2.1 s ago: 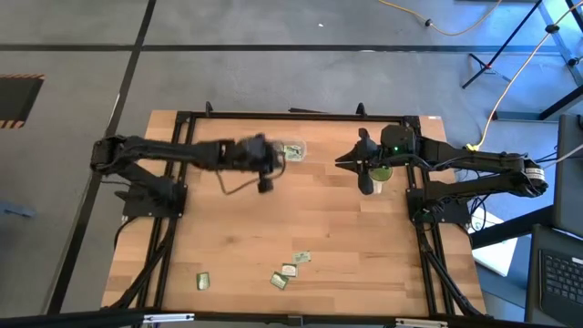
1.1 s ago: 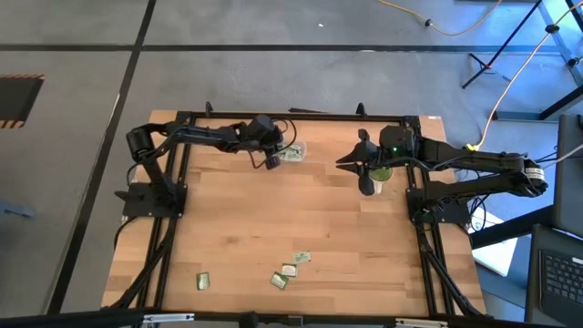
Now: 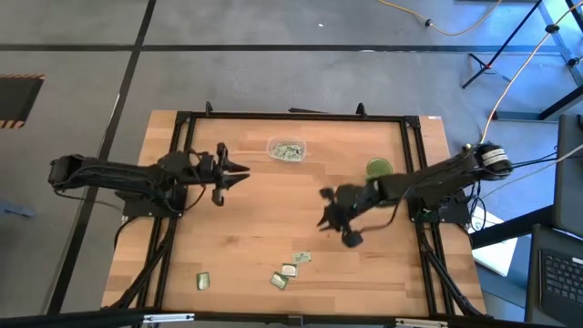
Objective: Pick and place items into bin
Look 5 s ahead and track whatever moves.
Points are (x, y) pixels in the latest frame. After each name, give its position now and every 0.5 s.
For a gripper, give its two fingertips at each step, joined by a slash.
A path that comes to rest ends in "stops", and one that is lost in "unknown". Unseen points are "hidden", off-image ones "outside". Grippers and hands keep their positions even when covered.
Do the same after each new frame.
green tea bag packet: (302, 257) (302, 256) (302, 255) (302, 253) (301, 237) (296, 180) (289, 151) stops
robot's left gripper: (250, 169)/(250, 174) (247, 169)/(247, 174) (247, 170)/(247, 174) (247, 170)/(247, 174) (247, 170)/(247, 174) (248, 171)/(248, 175) (248, 175)/(248, 180) (249, 176)/(249, 181) (249, 179)/(249, 183) (249, 181)/(249, 185) (248, 188)/(247, 193)
robot's right gripper: (319, 230)/(317, 226) (309, 256)/(307, 252) (307, 260)/(305, 257) (308, 255)/(308, 255) (306, 252)/(306, 252) (297, 178)/(297, 178) (294, 149)/(294, 149) (292, 149)/(292, 149) (293, 151)/(293, 151) (294, 154)/(294, 154) (292, 153)/(294, 147)

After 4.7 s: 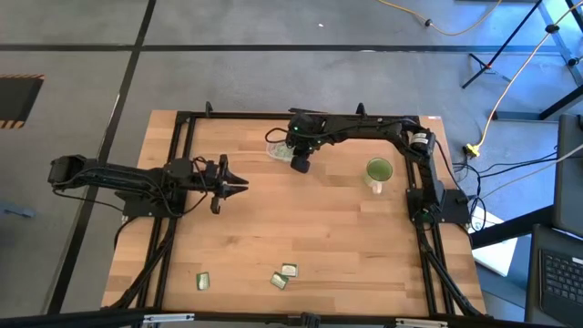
green tea bag packet: (203, 281) (203, 281) (203, 281) (203, 281) hidden hidden hidden hidden hidden hidden (280, 148)
robot's left gripper: (249, 183)/(248, 188) (247, 199)/(246, 204) (235, 229)/(233, 232) (219, 267)/(220, 271) (202, 272)/(203, 276) (203, 275)/(203, 279) (203, 275)/(203, 277) (203, 275)/(203, 276) (213, 277)/(213, 277) (253, 195)/(253, 196) (280, 147)/(280, 147)
robot's right gripper: (293, 155)/(294, 152) (296, 160)/(298, 153) (318, 167)/(320, 160) (319, 168)/(321, 160) (319, 167)/(321, 161) (319, 167)/(321, 161) (320, 168)/(322, 162) (320, 169)/(322, 162) (322, 170)/(323, 163) stops

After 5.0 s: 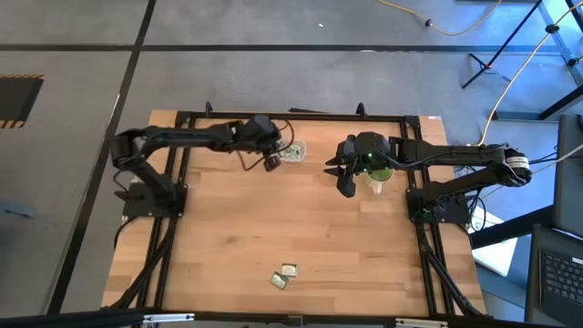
green tea bag packet: (289, 270) (289, 270) (289, 270) (289, 270) (289, 270) (289, 270) (289, 270) (289, 268) (290, 234) (289, 174) (289, 153)
robot's left gripper: (280, 147)/(280, 147) (279, 148)/(279, 148) (280, 131)/(283, 137) (272, 154)/(273, 160) (259, 173)/(259, 178) (258, 174)/(259, 179) (258, 174)/(259, 179) (258, 174)/(259, 179) (259, 176)/(258, 181) stops
robot's right gripper: (324, 172)/(326, 165) (325, 172)/(327, 166) (323, 179)/(323, 171) (304, 228)/(301, 220) (297, 266)/(292, 259) (295, 274)/(291, 267) (295, 272)/(293, 269) (294, 270)/(294, 269) (296, 247)/(296, 247) (292, 168)/(292, 168) (292, 150)/(292, 150)

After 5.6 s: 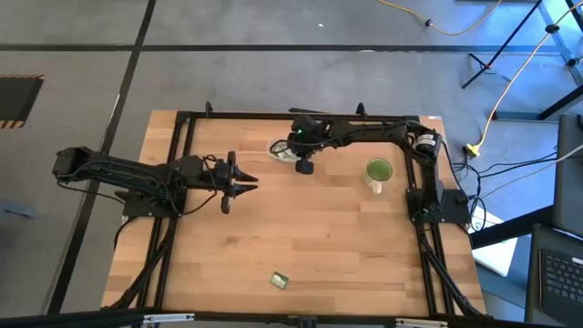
green tea bag packet: (280, 281) (280, 281) (280, 281) (280, 281) (280, 280) (280, 279) (280, 270) (285, 217) (286, 148) stops
robot's left gripper: (259, 181)/(258, 186) (258, 194)/(257, 200) (269, 227)/(267, 232) (281, 258)/(278, 263) (281, 280)/(278, 284) (280, 274)/(278, 278) (278, 277)/(278, 277) (286, 216)/(286, 216) (283, 146)/(283, 146) (284, 145)/(285, 147) (272, 130)/(273, 137)
robot's right gripper: (293, 153)/(293, 152) (290, 148)/(292, 141) (303, 157)/(304, 149) (322, 174)/(322, 166) (324, 174)/(325, 166) (324, 175)/(325, 167) (325, 175)/(325, 167) (325, 175)/(326, 167) (329, 174)/(329, 165) (329, 174)/(330, 166) (346, 167)/(347, 159)

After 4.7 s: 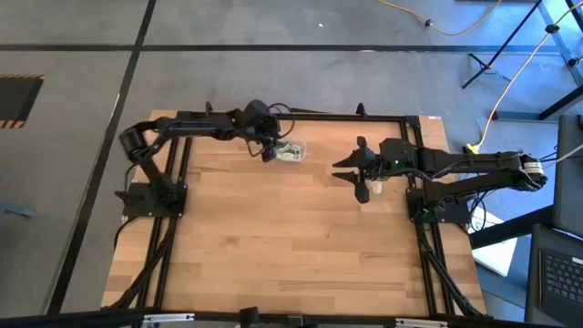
robot's left gripper: (283, 139)/(284, 145) (252, 132)/(254, 140) (225, 143)/(226, 150) stops
robot's right gripper: (331, 175)/(331, 167) (353, 165)/(355, 158) (362, 159)/(364, 152) (368, 161)/(369, 154) (368, 163)/(370, 157) (366, 166)/(368, 160) (367, 162)/(370, 155) stops

